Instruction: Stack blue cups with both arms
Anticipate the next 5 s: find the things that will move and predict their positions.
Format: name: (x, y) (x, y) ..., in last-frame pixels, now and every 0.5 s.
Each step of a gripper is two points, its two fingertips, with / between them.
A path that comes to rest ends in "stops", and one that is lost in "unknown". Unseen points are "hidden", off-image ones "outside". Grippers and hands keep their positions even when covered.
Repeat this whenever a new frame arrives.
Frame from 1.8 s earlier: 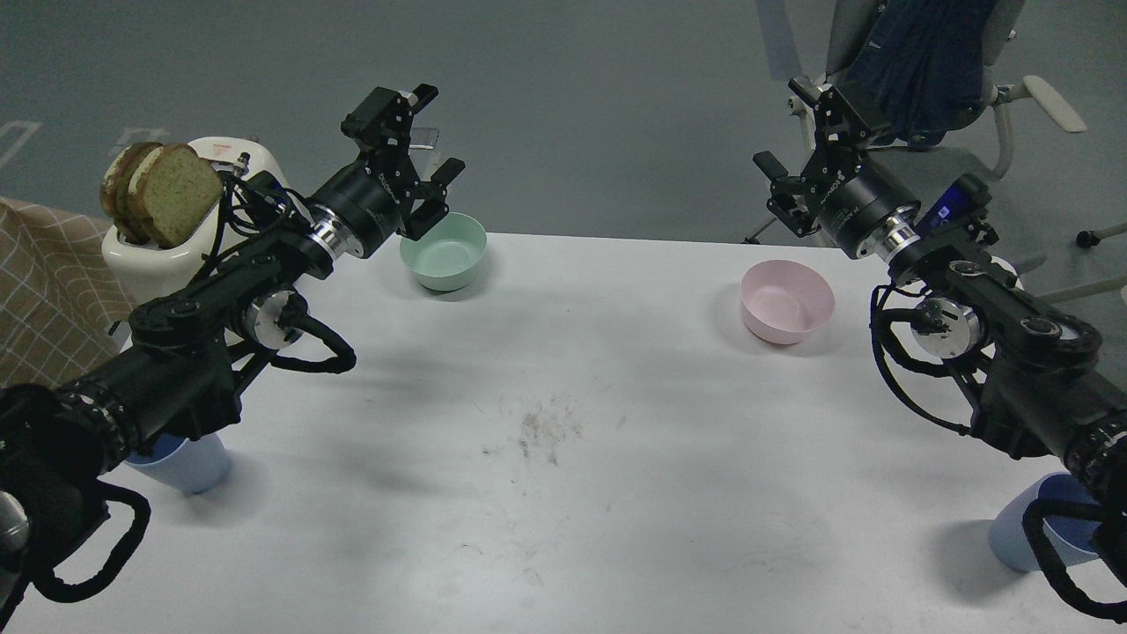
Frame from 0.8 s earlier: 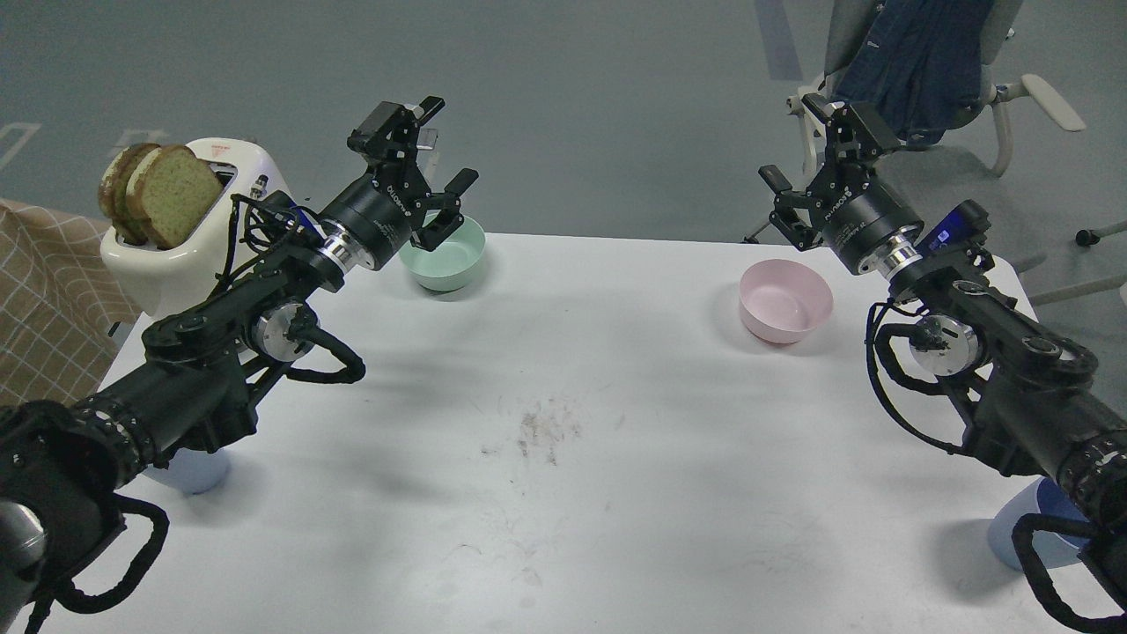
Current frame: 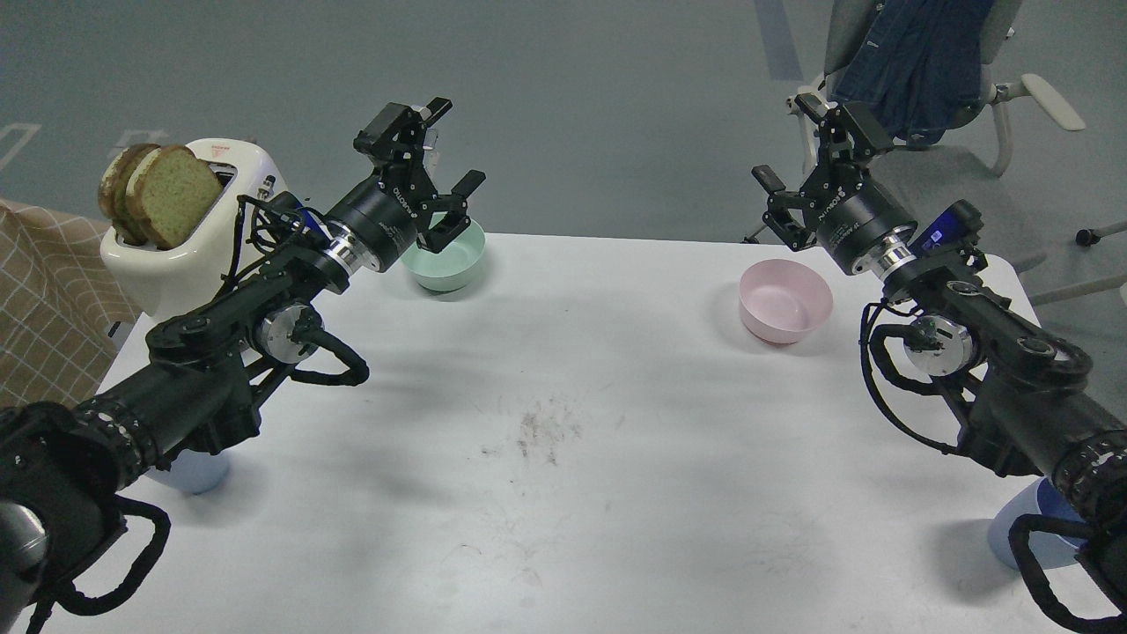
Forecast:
blue cup: (173, 444) (173, 444) (173, 444) (173, 444) (173, 444) (174, 444) (176, 444) (174, 441) (179, 418) (334, 322) (524, 345)
robot's left gripper: (444, 106)/(479, 172) (446, 106)/(480, 172) (450, 105)/(484, 171) (432, 88)/(461, 156) (334, 177)/(294, 183) (178, 379)/(118, 356) (162, 421)/(104, 400) (144, 423)/(144, 423) (142, 403)/(142, 403) (275, 272)/(275, 272) (536, 303)/(536, 303)
robot's right gripper: (801, 98)/(758, 165) (800, 99)/(757, 165) (796, 97)/(753, 164) (798, 95)/(755, 162) (803, 92)/(760, 159) (798, 99)/(756, 166) (796, 98)/(754, 165) (795, 101)/(753, 168) (798, 101)/(756, 167) (809, 30)/(764, 104) outside/(745, 54)

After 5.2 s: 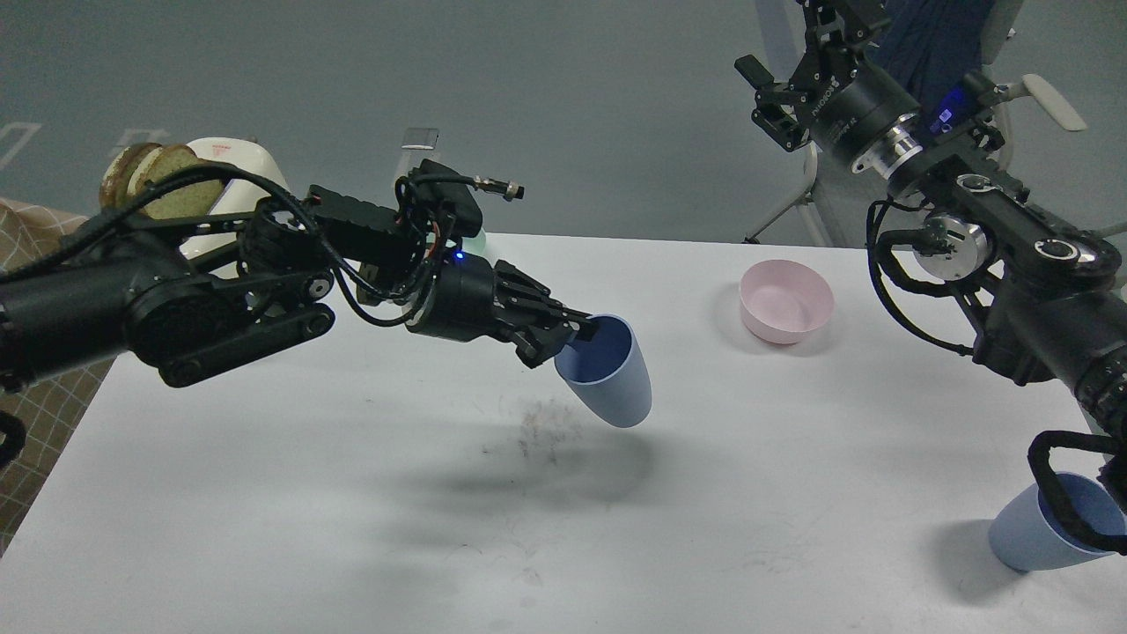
blue cup: (604, 370) (637, 408) (630, 426) stops
blue cup: (1055, 521) (1055, 521) (1055, 521) (1055, 521) (1055, 521) (1055, 521) (1055, 521) (1055, 521) (1056, 523) (1054, 521) (1029, 366)
robot's left gripper: (592, 331)/(592, 331) (632, 373)/(632, 373) (628, 390)/(628, 390) (636, 412)/(618, 366) (639, 201)/(596, 185) (499, 44)/(490, 105) (499, 75)/(501, 140) (511, 87)/(512, 152) stops
robot's right gripper: outside/(740, 57) outside/(746, 62) outside/(750, 65) outside/(751, 71) (864, 17)/(837, 96) (1038, 253)/(1079, 284) (1124, 461)/outside (1106, 501)/outside (1071, 506)/(1103, 503) (1076, 516)/(1076, 516) (1058, 359)/(1058, 359)

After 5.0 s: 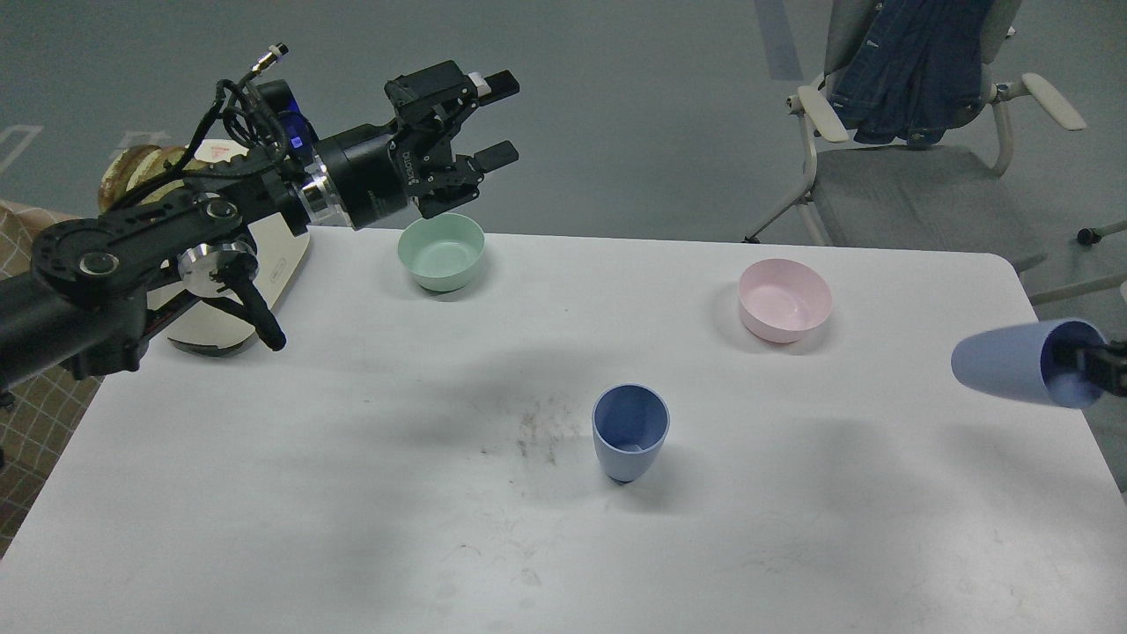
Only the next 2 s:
blue cup: (1028, 363) (800, 215) (648, 346) (652, 392) (628, 404)
robot's right gripper: (1055, 352)/(1055, 352) (796, 212)/(796, 212) (658, 327)/(658, 327) (664, 368)/(664, 368) (647, 398)/(671, 344)

